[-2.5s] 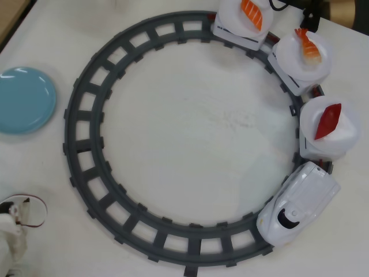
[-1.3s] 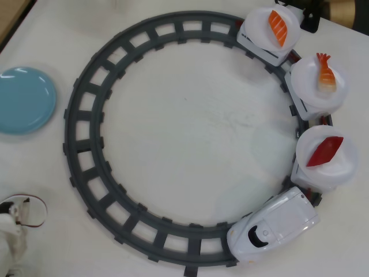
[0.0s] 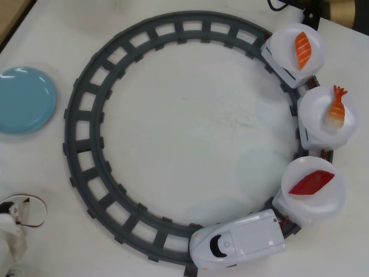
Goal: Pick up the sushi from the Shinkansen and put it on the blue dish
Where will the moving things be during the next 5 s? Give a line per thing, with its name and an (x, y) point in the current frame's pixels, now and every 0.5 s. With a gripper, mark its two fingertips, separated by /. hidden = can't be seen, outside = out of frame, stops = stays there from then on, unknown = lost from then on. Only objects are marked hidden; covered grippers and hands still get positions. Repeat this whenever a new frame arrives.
red tuna sushi: (312, 183) (304, 194) (294, 204) (283, 214) (271, 222) (257, 228) (243, 232) (228, 237) (213, 238) (204, 239) hidden
shrimp sushi: (337, 109) (338, 123) (338, 137) (335, 152) (332, 166) (327, 179) (319, 192) (310, 205) (299, 216) (287, 226) (274, 234)
orange salmon sushi: (303, 50) (310, 61) (318, 72) (323, 84) (327, 97) (330, 109) (331, 122) (331, 136) (328, 149) (325, 162) (320, 174)
white toy Shinkansen train: (238, 241) (222, 243) (206, 244) (190, 244) (175, 242) (161, 237) (148, 232) (135, 227) (122, 216) (111, 205) (101, 193)
white robot gripper: (13, 267)/(16, 269) (13, 267)/(16, 269) (7, 258)/(10, 260) outside outside (36, 188)/(38, 176) (74, 205)/(81, 190) (122, 227)/(134, 208) (149, 235)/(157, 214) (169, 242)/(174, 221) (178, 247)/(182, 229)

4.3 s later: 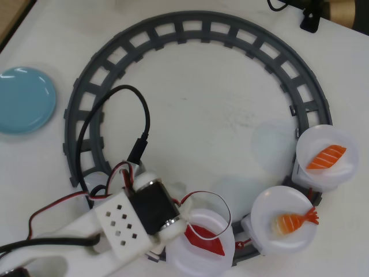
red tuna sushi: (204, 239) hidden hidden hidden (114, 143) (50, 104) (13, 100) (12, 102) (11, 107) stops
shrimp sushi: (292, 222) (280, 231) (266, 237) (251, 242) (237, 247) (220, 250) (203, 250) (186, 248) (169, 244) (153, 238) (138, 232)
orange salmon sushi: (327, 158) (322, 169) (315, 181) (308, 192) (300, 203) (289, 213) (277, 222) (264, 229) (250, 235) (234, 238) (218, 240)
white toy Shinkansen train: (115, 210) (105, 198) (98, 187) (93, 177) (88, 166) (84, 152) (81, 139) (79, 125) (79, 112) (82, 101) (86, 89)
white robot gripper: (165, 241)/(171, 218) (175, 245)/(179, 226) (161, 225)/(166, 207) (133, 187)/(138, 170) (105, 150)/(111, 134) (42, 113)/(46, 96) (7, 108)/(9, 92) (6, 110)/(8, 95) (6, 115)/(6, 90) outside outside

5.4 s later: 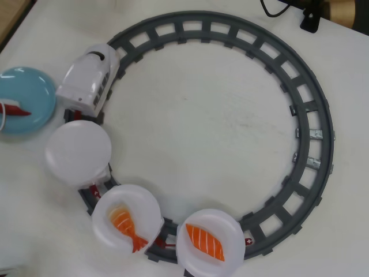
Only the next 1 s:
shrimp sushi: (126, 226) (112, 216) (100, 204)
orange salmon sushi: (205, 242) (189, 240) (173, 237)
white toy Shinkansen train: (89, 80) (95, 70) (103, 61)

